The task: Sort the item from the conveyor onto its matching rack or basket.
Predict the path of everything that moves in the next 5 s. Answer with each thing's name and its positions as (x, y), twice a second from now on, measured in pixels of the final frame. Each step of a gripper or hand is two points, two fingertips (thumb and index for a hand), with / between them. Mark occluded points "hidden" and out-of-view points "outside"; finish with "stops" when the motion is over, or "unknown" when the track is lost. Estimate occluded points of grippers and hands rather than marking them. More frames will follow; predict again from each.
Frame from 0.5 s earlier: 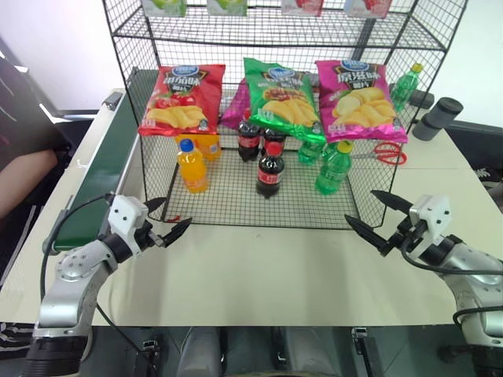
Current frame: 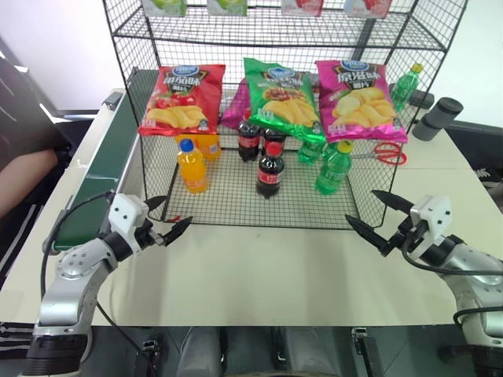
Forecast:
cola bottle with red cap: (270, 170) (270, 170) (270, 170) (270, 170) (265, 170) (204, 167) (41, 77) (106, 57) (125, 71) (117, 80) (108, 95)
left gripper: (167, 196)/(193, 216) (164, 198)/(191, 217) (161, 200)/(188, 219) (158, 202)/(186, 220) (159, 201)/(187, 218) (160, 200)/(188, 217) (160, 196)/(189, 212) (149, 190)/(179, 204) (92, 180)/(130, 184) (58, 196)/(100, 195) (61, 196)/(103, 194)
right gripper: (344, 214)/(370, 191) (341, 212)/(367, 188) (339, 209)/(364, 186) (336, 207)/(362, 184) (333, 206)/(357, 183) (329, 204)/(353, 180) (326, 204)/(350, 180) (319, 207)/(343, 183) (298, 207)/(319, 181) (272, 211)/(290, 183) (266, 212)/(283, 183)
human hand: outside outside outside (266, 154)/(285, 156) (260, 151)/(274, 154) (192, 130)/(207, 132) (21, 16)/(44, 21) (85, 34)/(102, 30) (109, 42)/(126, 37) outside outside

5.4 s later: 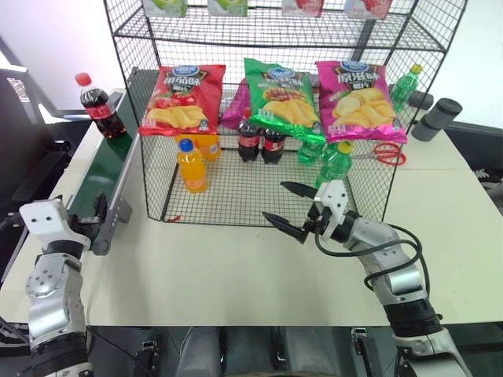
cola bottle with red cap: (101, 108) (88, 131) (75, 154) (61, 178) (53, 192) (141, 189) (224, 197) (249, 202) (252, 206) (267, 179) (266, 170)
left gripper: (61, 196)/(103, 193) (58, 195)/(99, 191) (55, 194)/(95, 189) (53, 194)/(90, 187) (50, 196)/(83, 191) (140, 193)/(167, 204) (223, 198)/(241, 220) (245, 200)/(262, 227) (251, 193)/(266, 233) (193, 190)/(217, 212) (182, 189)/(211, 210)
right gripper: (262, 211)/(279, 183) (260, 212)/(278, 183) (258, 212)/(276, 183) (256, 212)/(275, 183) (254, 215)/(272, 184) (247, 213)/(263, 181) (242, 214)/(256, 182) (243, 214)/(258, 188) (243, 215)/(257, 192) (254, 184)/(277, 167) (253, 173)/(276, 163)

